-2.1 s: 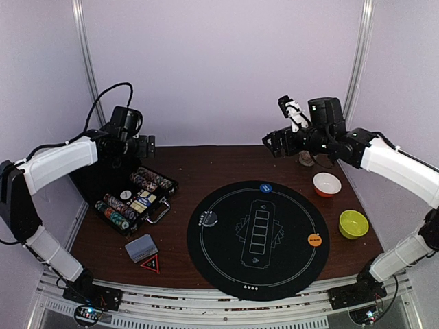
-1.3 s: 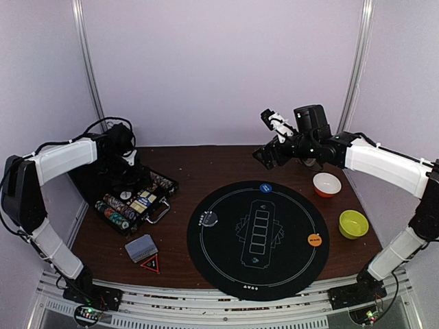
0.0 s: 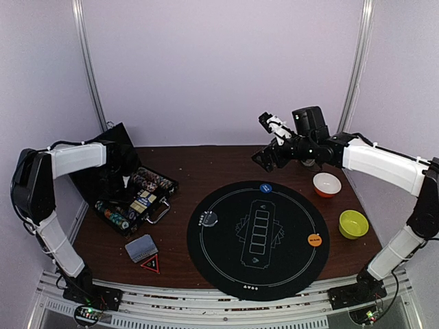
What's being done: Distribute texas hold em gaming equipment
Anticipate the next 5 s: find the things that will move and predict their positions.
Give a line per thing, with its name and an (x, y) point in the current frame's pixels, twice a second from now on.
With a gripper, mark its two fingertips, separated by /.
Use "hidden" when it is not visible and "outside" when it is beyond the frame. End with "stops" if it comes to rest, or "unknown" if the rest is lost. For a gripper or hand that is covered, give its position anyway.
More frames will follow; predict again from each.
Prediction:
left gripper: (111, 206)/(123, 208) (111, 215)/(125, 219) (114, 220)/(127, 225) (116, 221)/(127, 227) (116, 221)/(128, 227) (118, 220)/(129, 226) (121, 219)/(131, 225) (121, 219)/(131, 225) (119, 219)/(129, 226) stops
right gripper: (252, 158)/(268, 171) (251, 161)/(268, 173) (251, 162)/(267, 174) (250, 163)/(267, 175) (250, 164)/(266, 175) (249, 164)/(266, 175) stops

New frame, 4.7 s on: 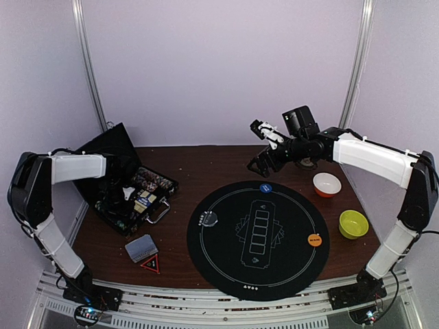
stack of green poker chips: (123, 223) (123, 223) (126, 191) (187, 181) (220, 177) (223, 175) (223, 175) (223, 176) (224, 177) (228, 186) (233, 195)
green poker chip: (121, 221) (121, 221) (124, 190) (187, 181) (220, 177) hidden hidden hidden hidden hidden hidden
green poker chip: (126, 225) (126, 225) (127, 192) (189, 182) (221, 177) hidden hidden hidden hidden hidden hidden
left gripper: (119, 221)/(128, 227) (119, 221)/(127, 227) (122, 189)/(130, 193) (185, 183)/(191, 180) (219, 181)/(223, 174) (222, 179)/(226, 172) (222, 179)/(226, 172) (222, 179)/(226, 172) (223, 180)/(226, 173) (226, 190)/(230, 183) (228, 196)/(232, 189)
right gripper: (248, 167)/(265, 177) (248, 167)/(265, 177) (248, 164)/(265, 174) (229, 169)/(247, 180) (221, 179)/(236, 187) (220, 181)/(233, 187) (220, 178)/(230, 184) (220, 178)/(229, 183) (220, 178)/(228, 182) (224, 187)/(232, 191) (229, 195)/(236, 198)

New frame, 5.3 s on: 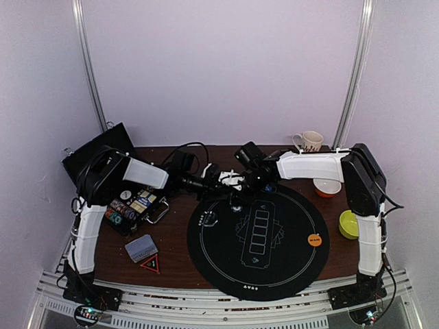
stack of green poker chips: (235, 197) (248, 187) (260, 180) (269, 177) (276, 177) (280, 181) (282, 186) stops
green poker chip: (236, 202) (236, 202) (236, 202) (236, 202) hidden hidden hidden hidden (233, 185) stops
green poker chip: (237, 208) (237, 208) (237, 208) (237, 208) hidden hidden hidden hidden (237, 188) stops
left gripper: (226, 196)/(230, 188) (220, 188)/(225, 184) (222, 205)/(229, 200) (224, 214)/(232, 209) (230, 209)/(240, 204) (230, 202)/(240, 197) (230, 195)/(239, 190) (221, 186)/(232, 181) (203, 175)/(215, 168) (158, 164)/(167, 164) (149, 189)/(160, 191)
right gripper: (230, 197)/(238, 200) (244, 185)/(251, 190) (256, 180)/(264, 184) (265, 177)/(274, 181) (272, 177)/(280, 181) (276, 181)/(284, 185) (277, 185)/(286, 188) (274, 186)/(285, 189) (270, 181)/(282, 186) (268, 155)/(277, 162) (266, 159)/(276, 166)

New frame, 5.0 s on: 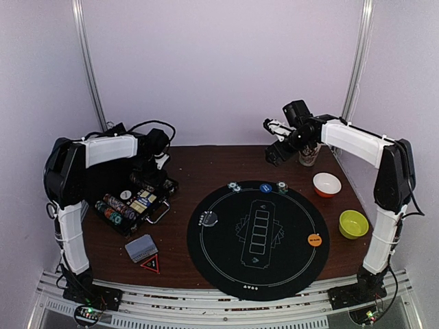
stack of red poker chips: (151, 187) hidden hidden hidden hidden (207, 167) (247, 203) (254, 219) (254, 224) (254, 230) (254, 232)
left gripper: (150, 189)/(160, 191) (147, 188)/(156, 192) (146, 187)/(155, 191) (146, 186)/(154, 190) (145, 162)/(153, 160) (207, 173)/(212, 165) (246, 208)/(252, 199) (252, 223)/(259, 215) (252, 229)/(258, 221) (251, 235)/(258, 226) (251, 236)/(258, 228)
right gripper: (266, 158)/(276, 166) (266, 161)/(276, 168) (267, 163)/(277, 170) (267, 164)/(277, 171) (268, 160)/(280, 169) (266, 188)/(281, 198) (262, 211)/(280, 221) (257, 223)/(270, 232) (255, 227)/(268, 235) (253, 231)/(265, 239) (251, 232)/(262, 239)

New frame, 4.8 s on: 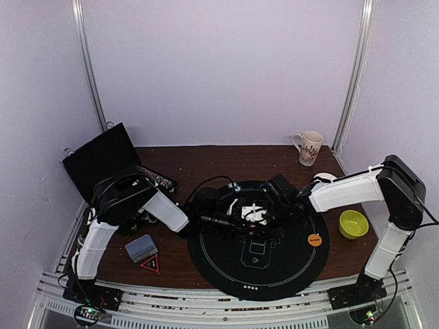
stack of red poker chips: (254, 232) (253, 231) (253, 231) (253, 231) (253, 230) (254, 229) (260, 229) (270, 230) (280, 232) (295, 240) (303, 249)
left gripper: (251, 236)/(258, 228) (251, 236)/(258, 228) (251, 236)/(258, 228) (250, 237)/(258, 227) (248, 238)/(256, 224) (244, 237)/(253, 222) (244, 232)/(253, 218) (247, 223)/(254, 211) (250, 214)/(256, 205) (236, 194)/(242, 187) (209, 173)/(215, 168)
right gripper: (252, 232)/(263, 239) (251, 231)/(261, 238) (250, 230)/(258, 237) (250, 229)/(257, 235) (250, 228)/(257, 235) (251, 226)/(258, 234) (257, 226)/(263, 234) (268, 227)/(273, 236) (278, 228)/(282, 238) (294, 236)/(297, 246) (303, 245)/(305, 256)

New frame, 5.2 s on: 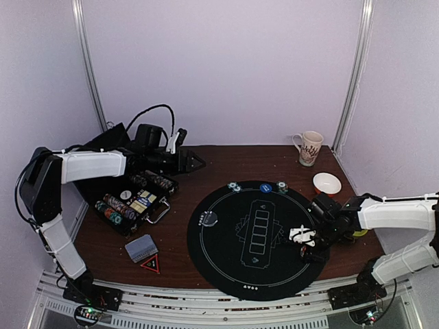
left gripper: (200, 168)/(206, 163) (193, 167)/(198, 162) (190, 166)/(195, 161) (190, 166)/(195, 162) (190, 166)/(195, 162) (186, 167)/(192, 163) (163, 179)/(171, 174) (164, 235)/(173, 235) (146, 252)/(158, 243) (148, 254)/(159, 244) (147, 254)/(155, 245)
right gripper: (304, 247)/(306, 258) (304, 247)/(306, 258) (305, 247)/(307, 258) (305, 247)/(306, 260) (303, 248)/(306, 264) (287, 237)/(298, 243) (257, 186)/(273, 197) (256, 197)/(273, 207) (256, 203)/(274, 212) stops

